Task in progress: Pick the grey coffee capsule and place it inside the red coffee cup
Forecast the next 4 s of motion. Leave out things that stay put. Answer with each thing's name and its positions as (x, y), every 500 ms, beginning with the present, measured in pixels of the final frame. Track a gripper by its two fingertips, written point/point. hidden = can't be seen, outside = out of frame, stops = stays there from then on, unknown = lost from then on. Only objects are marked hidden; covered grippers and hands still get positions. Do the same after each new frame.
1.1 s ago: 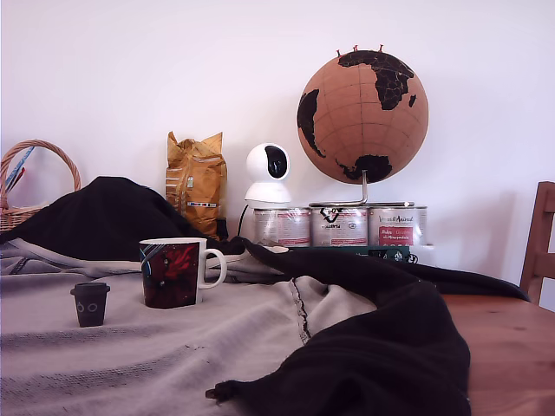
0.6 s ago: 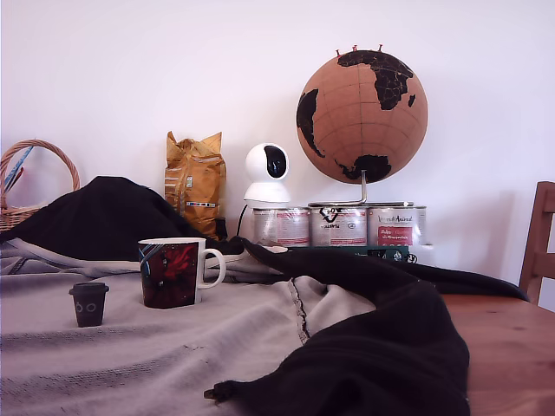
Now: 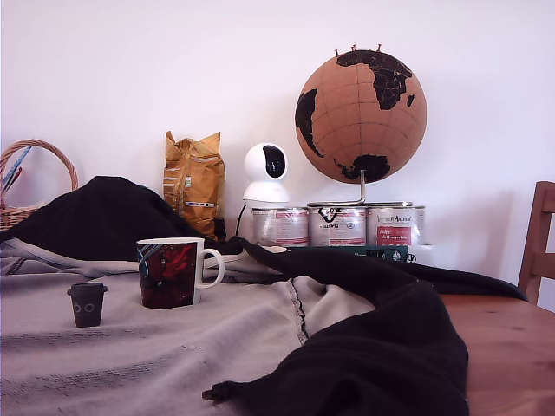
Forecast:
grey coffee capsule: (89, 304) (89, 304) (89, 304) (89, 304) (91, 303) (110, 228) (157, 206) hidden hidden
gripper: outside outside/(15, 186) (12, 287)/(57, 282) (67, 317)/(105, 314) (99, 315)/(116, 314) (125, 232)/(141, 230) (176, 207)/(191, 204) (169, 222)/(197, 215) (162, 214)/(187, 208)

